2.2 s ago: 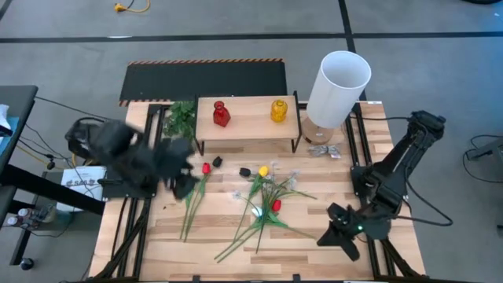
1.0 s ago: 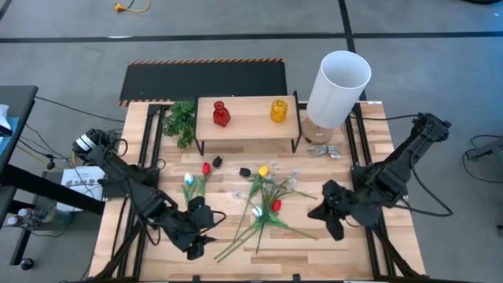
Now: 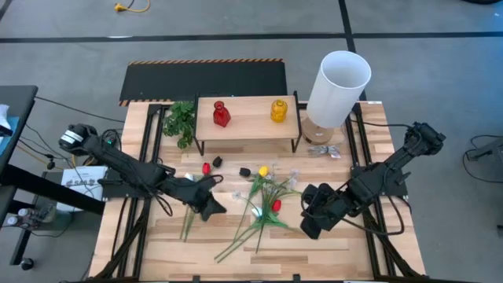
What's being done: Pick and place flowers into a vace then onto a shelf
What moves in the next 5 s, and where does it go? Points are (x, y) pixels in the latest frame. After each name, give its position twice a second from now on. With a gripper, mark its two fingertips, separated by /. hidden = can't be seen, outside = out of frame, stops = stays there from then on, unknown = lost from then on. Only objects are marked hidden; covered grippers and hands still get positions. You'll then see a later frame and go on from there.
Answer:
yellow tulip: (251, 199) (251, 199) (251, 199) (251, 199) (251, 199) (251, 199) (252, 199) (253, 199) (251, 199) (234, 192) (230, 181)
robot's left gripper: (227, 209)/(228, 209) (239, 204)/(240, 204) (240, 204)/(242, 204) (240, 203)/(245, 204) (238, 206)/(243, 207) (245, 213)/(251, 215) (243, 210)/(250, 212) (250, 208)/(251, 209) (253, 216)/(253, 216) (232, 206)/(232, 206) (227, 198)/(227, 198)
robot's right gripper: (302, 216)/(302, 216) (306, 224)/(306, 223) (309, 227)/(309, 227) (308, 226)/(308, 226) (307, 224)/(307, 224) stops

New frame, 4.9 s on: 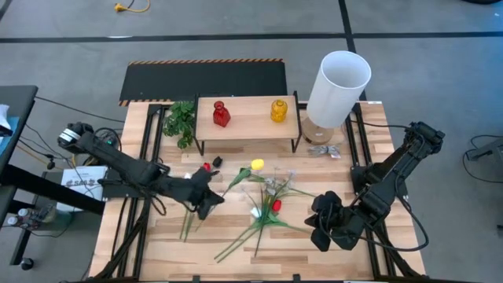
yellow tulip: (232, 187) (219, 138) (203, 85) (205, 62) (213, 59) (218, 66) (214, 75) (212, 78) (209, 81) (206, 82) (205, 81)
robot's left gripper: (225, 200)/(225, 200) (219, 148)/(219, 148) (212, 96)/(212, 96) (212, 75)/(212, 75) (218, 75)/(218, 75) (221, 81)/(221, 81) (217, 90)/(217, 90) (217, 93)/(217, 93) (216, 92)/(219, 95) (213, 93)/(220, 98) (203, 92)/(213, 98)
robot's right gripper: (305, 222)/(305, 222) (305, 222)/(305, 222) (302, 223)/(302, 223) (297, 215)/(297, 215) stops

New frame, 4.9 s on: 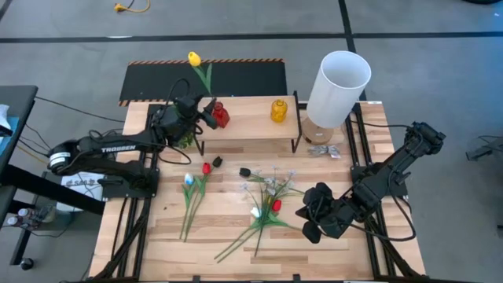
robot's left gripper: (206, 91)/(216, 97) (192, 92)/(202, 98) (205, 136)/(206, 142) (198, 170)/(202, 171) (194, 189)/(198, 190) (196, 189)/(201, 191) (195, 188)/(203, 192) (196, 187)/(204, 191) (194, 191)/(200, 194) (197, 191)/(201, 193) (199, 194)/(200, 194)
robot's right gripper: (296, 213)/(296, 213) (297, 214)/(297, 214) (298, 215)/(298, 215) (302, 219)/(302, 219) (307, 220)/(307, 220) (307, 220)/(307, 220) stops

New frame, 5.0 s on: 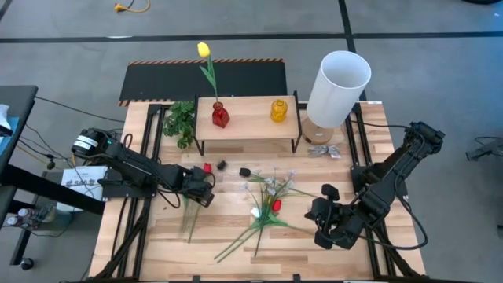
black flower: (205, 190) (207, 189) (226, 198) (260, 199) (255, 130) (215, 81) (197, 59) (199, 61) (204, 66) (207, 69) (210, 69)
robot's left gripper: (199, 194)/(200, 194) (202, 191)/(202, 191) (217, 205)/(217, 205) (254, 201)/(254, 201) (251, 131)/(251, 131) (206, 79)/(206, 79) (198, 69)/(198, 69) (201, 75)/(201, 75) (207, 81)/(207, 81) (208, 84)/(208, 84) (209, 85)/(213, 85)

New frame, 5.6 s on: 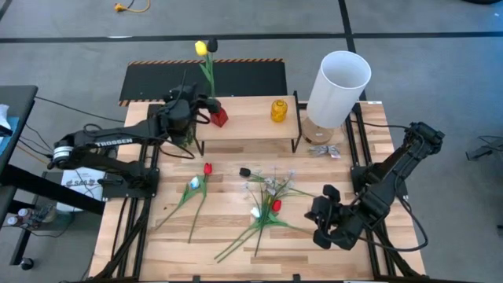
red tulip: (200, 198) (200, 198) (200, 198) (200, 198) (200, 198) (200, 198) (200, 198) (201, 198) (204, 201) (214, 207) (224, 213)
robot's left gripper: (197, 83)/(206, 84) (193, 96)/(201, 99) (206, 171)/(208, 175) (178, 183)/(185, 187) (194, 193)/(201, 197) (202, 198)/(210, 201) (201, 197)/(208, 200) (200, 200)/(207, 203) (205, 204)/(209, 206) (205, 208)/(205, 208) (219, 217)/(219, 217)

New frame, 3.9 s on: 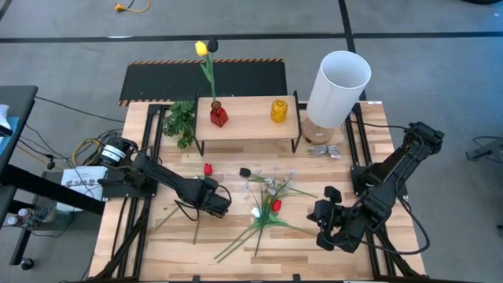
red tulip: (202, 200) (212, 206) (222, 211) (235, 192) (252, 156) (252, 108) (207, 71) (193, 71) (193, 67) (197, 69) (197, 72)
robot's left gripper: (204, 204)/(209, 207) (207, 206)/(207, 207) (215, 214)/(215, 214) (218, 227)/(218, 227) (264, 206)/(264, 206) (258, 127)/(258, 127) (219, 86)/(219, 86) (206, 79)/(206, 79) (203, 76)/(203, 76) (204, 80)/(204, 80) (207, 83)/(207, 83)

